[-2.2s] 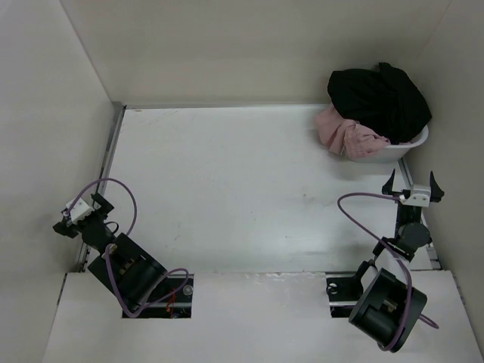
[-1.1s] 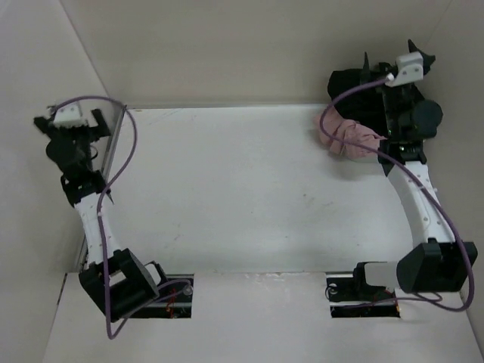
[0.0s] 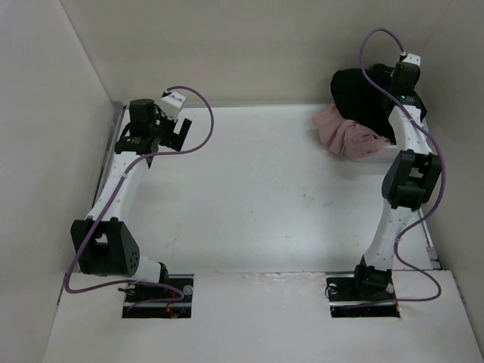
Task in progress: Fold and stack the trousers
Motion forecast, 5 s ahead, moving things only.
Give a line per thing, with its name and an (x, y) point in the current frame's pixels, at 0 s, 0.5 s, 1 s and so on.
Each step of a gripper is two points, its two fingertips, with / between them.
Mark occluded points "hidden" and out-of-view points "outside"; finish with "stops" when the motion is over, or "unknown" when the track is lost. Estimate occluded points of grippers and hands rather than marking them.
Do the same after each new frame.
black trousers: (380, 102) (341, 98) (264, 127) (227, 191) (236, 206) (228, 203) (227, 195) (240, 190) (240, 191) (235, 191) (228, 200)
robot's left gripper: (156, 123)/(182, 137) (143, 124)/(164, 132) (133, 130)/(160, 137) (127, 118)/(157, 127) (171, 187)/(192, 203) (184, 196)/(185, 197) (236, 128)/(238, 130) (197, 137)/(216, 155) (174, 207)/(189, 220) (149, 186)/(150, 187) (102, 103)/(106, 105)
robot's right gripper: (381, 93)/(385, 95) (370, 62)/(370, 62) (266, 11)/(266, 11) (252, 142)/(277, 140) (254, 174)/(276, 175) (272, 211)/(272, 211) (275, 210)/(291, 199) (295, 183)/(315, 189) (307, 214)/(326, 229) (319, 195)/(319, 195) (326, 167)/(327, 168)

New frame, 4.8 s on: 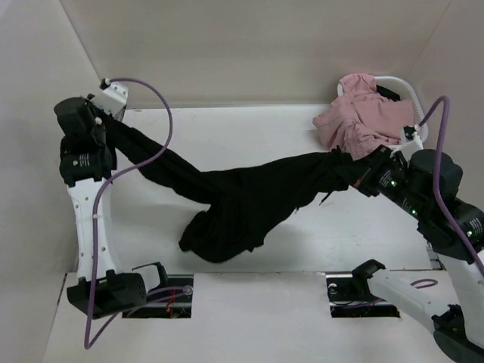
black trousers: (231, 191) (225, 216) (225, 216) (222, 209) (216, 194) (217, 188) (225, 186) (225, 184) (215, 137) (223, 157) (234, 177)
robot's left gripper: (85, 113)/(87, 114) (162, 126)/(174, 145) (217, 232)/(219, 251) (219, 252)/(219, 253) (163, 147)/(164, 149) (189, 121)/(203, 140) (184, 167)/(203, 186) (207, 188)/(208, 189) (125, 85)/(127, 87) (133, 179)/(138, 197) (99, 193)/(112, 207)
robot's right gripper: (334, 165)/(334, 165) (334, 186)/(352, 204) (332, 195)/(347, 215) (326, 204)/(326, 205) (320, 190)/(320, 190) (331, 175)/(331, 175) (331, 189)/(331, 189) (332, 192)/(332, 192) (345, 113)/(345, 113) (337, 174)/(337, 174) (343, 187)/(343, 187)

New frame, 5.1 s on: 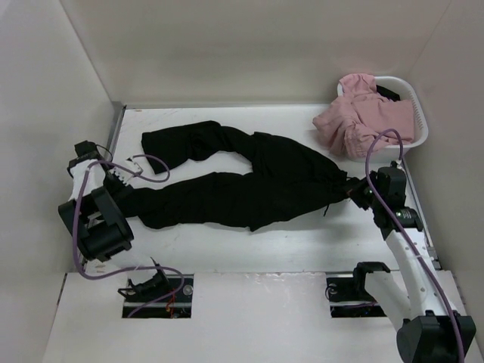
black trousers: (236, 180) (235, 178) (228, 170) (233, 183) (234, 184) (238, 185) (242, 188) (241, 186) (238, 179) (237, 173) (239, 188)
robot's left gripper: (100, 193)/(112, 206) (106, 211)/(107, 212) (72, 146)/(73, 148) (103, 163)/(104, 164) (123, 143)/(134, 148) (109, 193)/(120, 191) (116, 192)/(119, 192) (85, 203)/(87, 204) (68, 177)/(70, 178) (74, 161)/(76, 162) (113, 162)/(124, 167)
robot's right gripper: (344, 187)/(344, 187) (345, 186)/(345, 186) (357, 192)/(357, 192) (360, 193)/(360, 193) (359, 194)/(359, 194) (356, 196)/(360, 200) (350, 193)/(365, 214) (342, 220)/(345, 229) (366, 180)/(366, 180) (366, 175)/(366, 175) (357, 181)/(362, 187)

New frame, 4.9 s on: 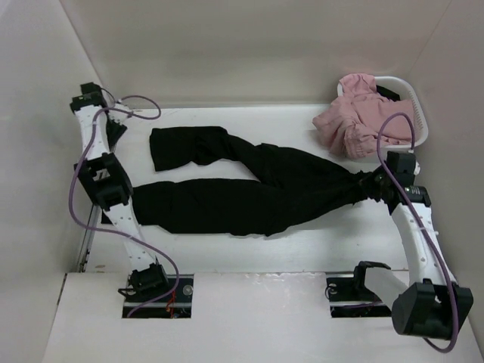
black trousers: (238, 188) (240, 189) (243, 191) (243, 191) (247, 198) (247, 208) (247, 209) (246, 210) (240, 214) stops
robot's left gripper: (98, 147)/(109, 153) (94, 194)/(107, 197) (111, 203)/(121, 204) (107, 208)/(108, 208) (84, 210)/(86, 211) (68, 221)/(84, 227) (147, 125)/(160, 132) (161, 158)/(168, 161) (113, 160)/(127, 169) (126, 158)/(139, 163) (132, 159)/(146, 162)
robot's right gripper: (359, 182)/(361, 184) (355, 192)/(364, 207) (348, 202)/(357, 225) (350, 217)/(350, 217) (358, 211)/(359, 211) (368, 198)/(379, 224) (345, 172)/(363, 192) (338, 183)/(348, 196) (336, 188)/(346, 201) (330, 170)/(347, 186) (338, 179)/(338, 179)

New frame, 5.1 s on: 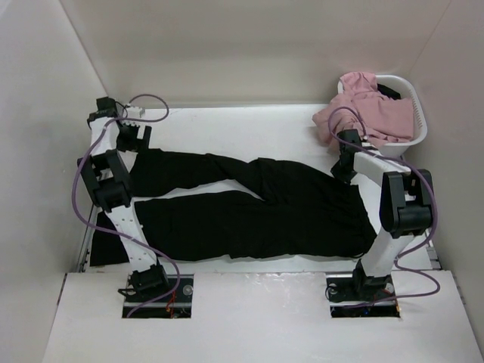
black trousers: (240, 213) (240, 213) (239, 210) (233, 206) (231, 217) (231, 217) (234, 213) (241, 202) (230, 222) (221, 228) (220, 228)
robot's left gripper: (127, 151)/(149, 155) (137, 152)/(158, 153) (138, 146)/(140, 146) (102, 164)/(110, 166) (95, 164)/(118, 170) (136, 170)/(154, 173) (136, 170)/(137, 170) (102, 149)/(104, 150) (90, 212)/(92, 212) (78, 248)/(84, 250) (78, 253)/(99, 264)
robot's right gripper: (339, 179)/(339, 179) (335, 174)/(335, 174) (348, 163)/(348, 163) (362, 189)/(362, 189) (353, 194)/(353, 194) (352, 192)/(352, 192) (357, 183)/(357, 183) (373, 175)/(373, 175) (368, 208)/(368, 208) (379, 214)/(383, 232) (340, 216)/(351, 240)

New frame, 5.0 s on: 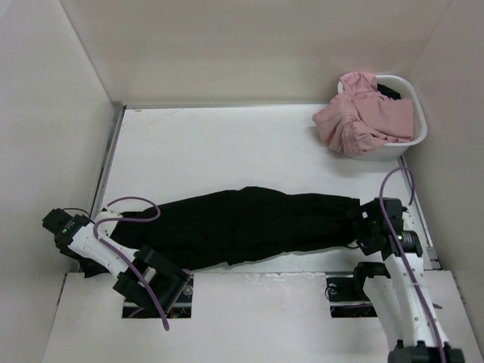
black trousers: (221, 228) (216, 226) (226, 210) (240, 189) (242, 186) (242, 186) (246, 183) (248, 185) (247, 185) (244, 185) (231, 183)
robot's left gripper: (78, 256)/(99, 266) (124, 205)/(138, 221) (173, 200)/(176, 210) (169, 165)/(176, 180) (124, 185)/(135, 198) (121, 180)/(122, 181) (118, 110)/(119, 111) (124, 186)/(129, 193) (106, 152)/(119, 165) (130, 172)/(141, 183) (130, 176)/(142, 187)
robot's right gripper: (346, 215)/(357, 239) (327, 216)/(334, 230) (340, 206)/(340, 206) (346, 194)/(352, 210) (345, 192)/(353, 208) (349, 200)/(349, 200) (373, 172)/(373, 172) (364, 205)/(371, 227) (360, 196)/(365, 220) (373, 206)/(373, 206) (282, 174)/(282, 174)

